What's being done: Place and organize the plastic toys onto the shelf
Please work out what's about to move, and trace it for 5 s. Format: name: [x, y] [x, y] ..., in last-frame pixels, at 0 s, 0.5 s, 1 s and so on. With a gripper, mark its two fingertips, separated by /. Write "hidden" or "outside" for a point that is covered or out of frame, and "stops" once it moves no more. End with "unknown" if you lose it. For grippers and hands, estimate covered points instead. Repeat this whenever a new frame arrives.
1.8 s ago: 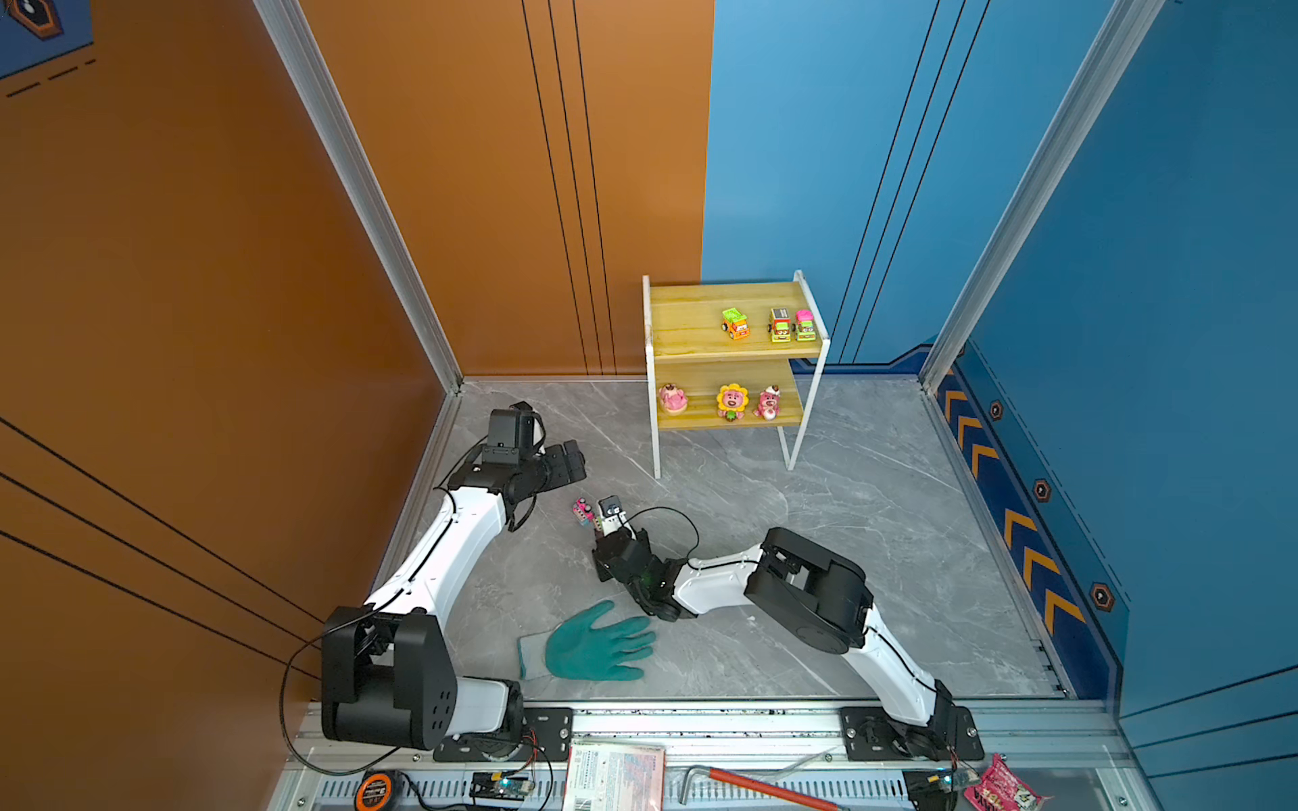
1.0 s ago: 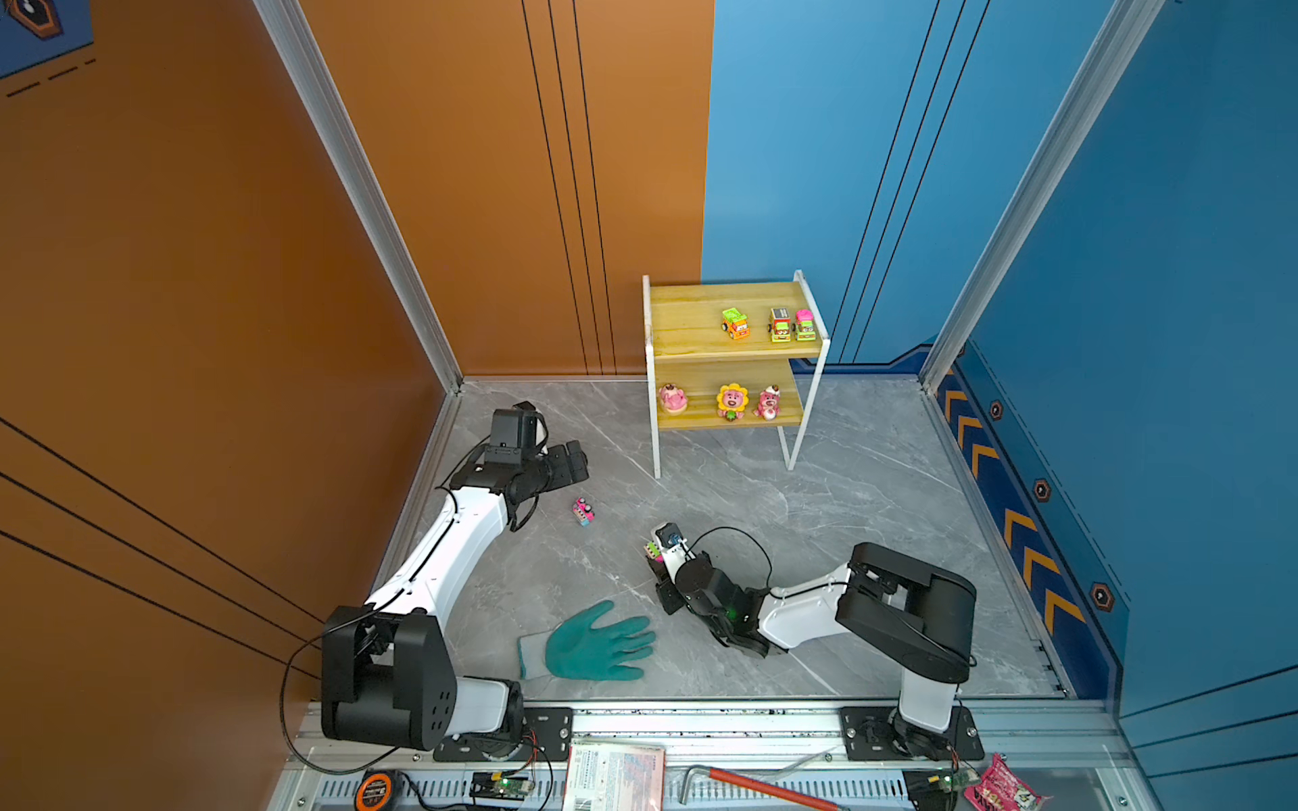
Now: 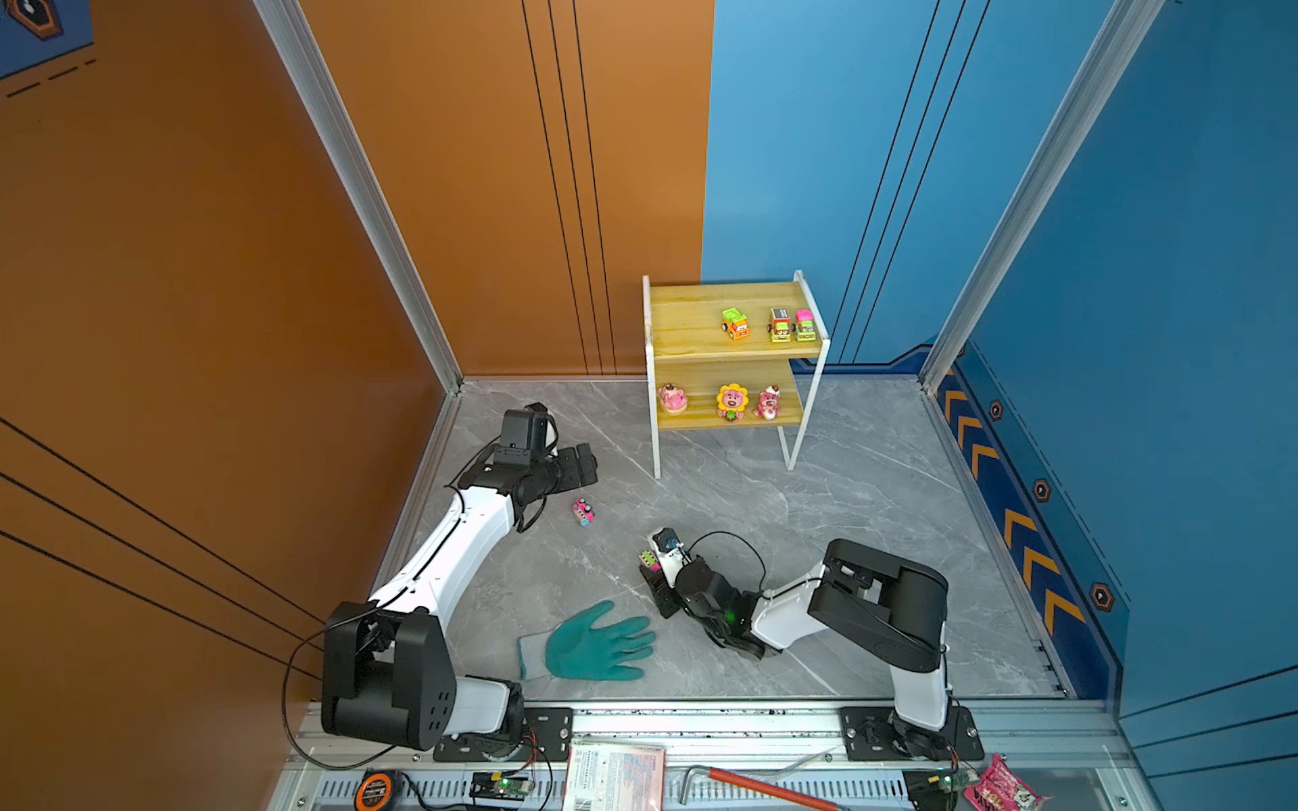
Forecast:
pink and green toy car: [649, 562] [656, 541] [662, 520] [667, 503] hidden hidden hidden hidden hidden hidden hidden
robot's left gripper: [553, 471]/[596, 459] [554, 471]/[598, 460] [554, 471]/[598, 460] [560, 461]/[605, 453] [580, 453]/[625, 452] [585, 456]/[630, 455] stops
robot's right gripper: [642, 569]/[659, 556] [640, 566]/[655, 555] [643, 558]/[653, 550] [670, 478]/[683, 472] [702, 364]/[716, 361] [698, 312]/[712, 311] [688, 310]/[702, 309] [685, 312]/[699, 311] [693, 308]/[707, 307] [699, 311]/[714, 310] [694, 286]/[729, 285]

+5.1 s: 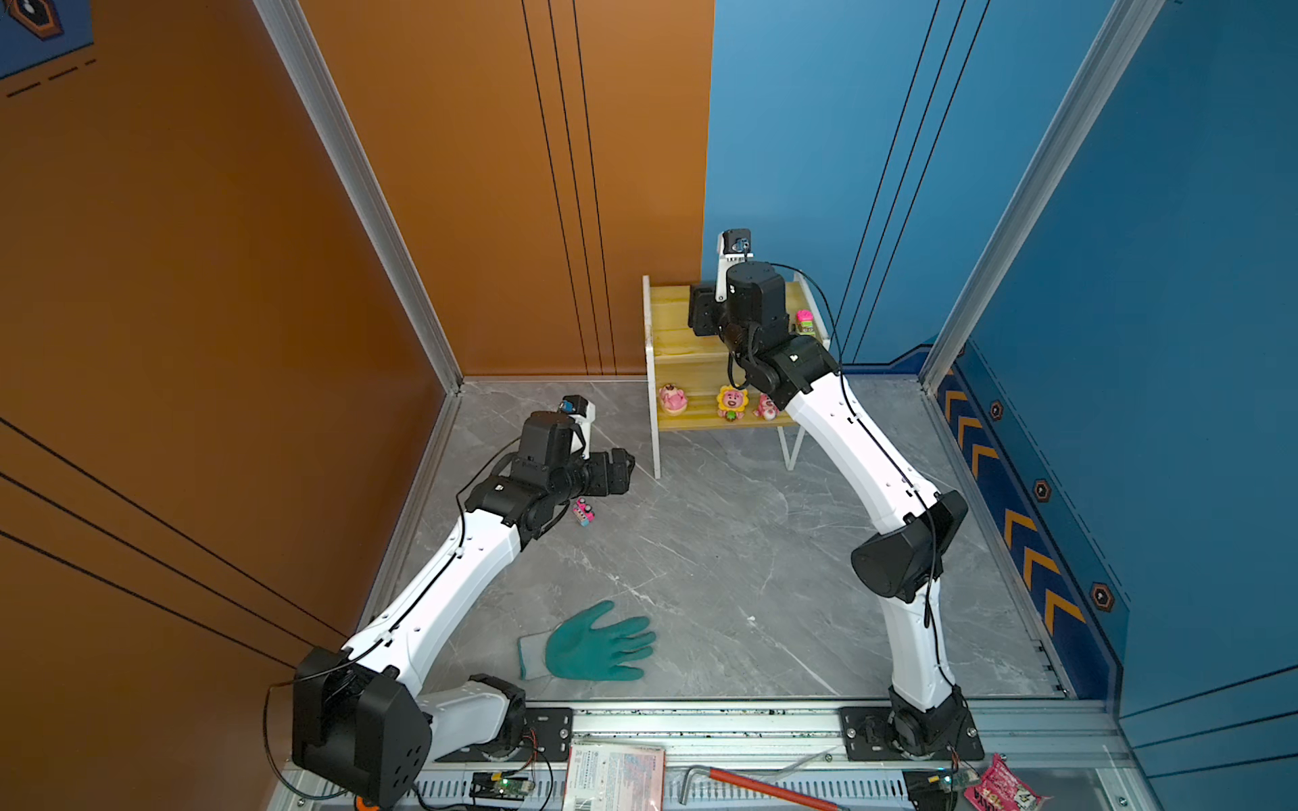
robot's left gripper: [589, 458]/[634, 459] [563, 477]/[608, 471] [558, 500]/[597, 488] [572, 507]/[600, 492] [578, 510]/[595, 500] [575, 514]/[591, 509] [616, 524]/[632, 528] [672, 538]/[682, 549] [692, 548]/[704, 562] [697, 551]/[717, 573] [687, 543]/[730, 572]
robot's right gripper: [692, 285]/[729, 283] [684, 395]/[724, 379] [698, 533]/[727, 513] [712, 541]/[741, 521] [730, 539]/[758, 521] [731, 537]/[759, 520] [768, 518]/[798, 510] [820, 512]/[853, 514] [825, 508]/[858, 511] [827, 503]/[862, 505] [836, 494]/[876, 493]

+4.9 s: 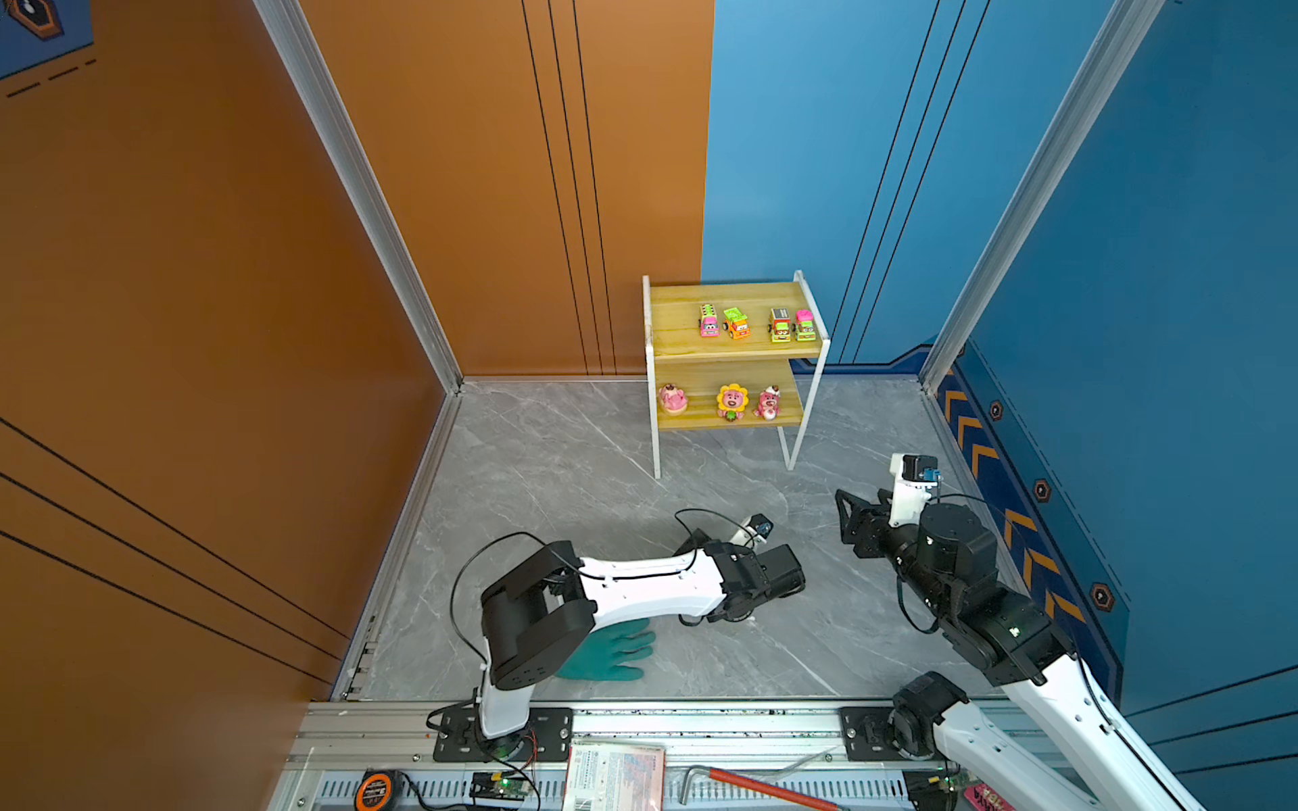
pink and blue toy car: hidden [698, 564] [698, 564] [698, 564] [698, 564] [698, 564] [696, 564] [690, 558] [676, 514] [680, 414] [689, 352]
robot's left gripper: [692, 543]/[732, 574] [635, 518]/[686, 531] [563, 479]/[611, 473] [578, 478]/[623, 479] [582, 475]/[626, 476] [581, 472]/[624, 472] [582, 471]/[625, 471] [582, 472]/[624, 472] [582, 474]/[625, 473] [585, 464]/[627, 464] [600, 457]/[643, 465]
robot's right gripper: [837, 494]/[876, 493] [789, 514]/[828, 501] [709, 581]/[731, 547] [695, 595]/[711, 558] [695, 574]/[710, 540] [690, 574]/[700, 545] [689, 573]/[694, 556] [689, 569]/[693, 557] [665, 522]/[673, 510] [678, 408]/[691, 401] [683, 355]/[698, 351]

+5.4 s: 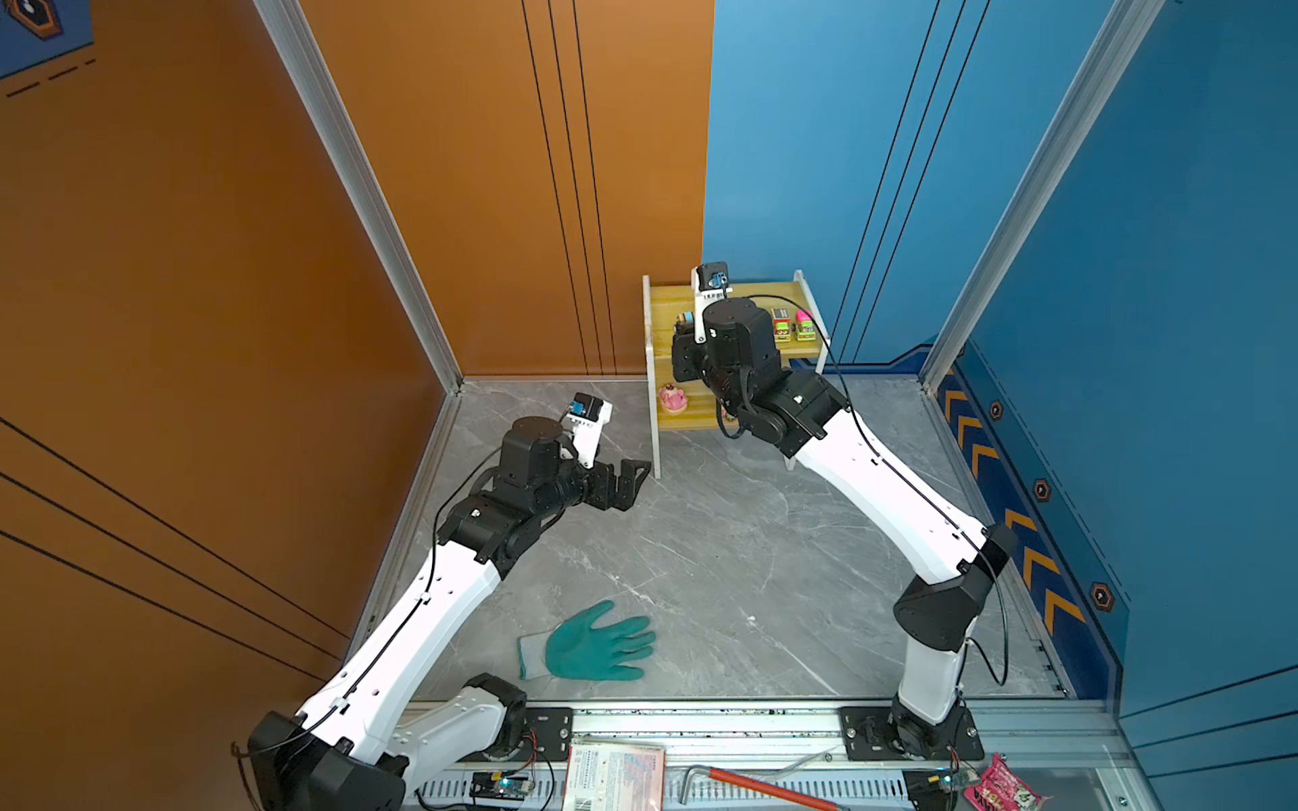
robot's left gripper: [603, 448]/[649, 465] [616, 458]/[658, 479] [618, 452]/[660, 473] [620, 450]/[661, 471] [622, 451]/[662, 472] [615, 451]/[656, 470] [539, 456]/[591, 458] [485, 487]/[537, 475] [494, 492]/[544, 484] [495, 490]/[544, 483] [508, 483]/[556, 481]
robot's right gripper: [680, 326]/[695, 324] [657, 314]/[672, 313] [663, 318]/[678, 317] [664, 323]/[680, 321] [660, 317]/[682, 315] [655, 286]/[701, 278] [818, 351]/[889, 348] [855, 501]/[913, 509] [861, 497]/[917, 508] [852, 495]/[907, 503] [841, 495]/[895, 499]

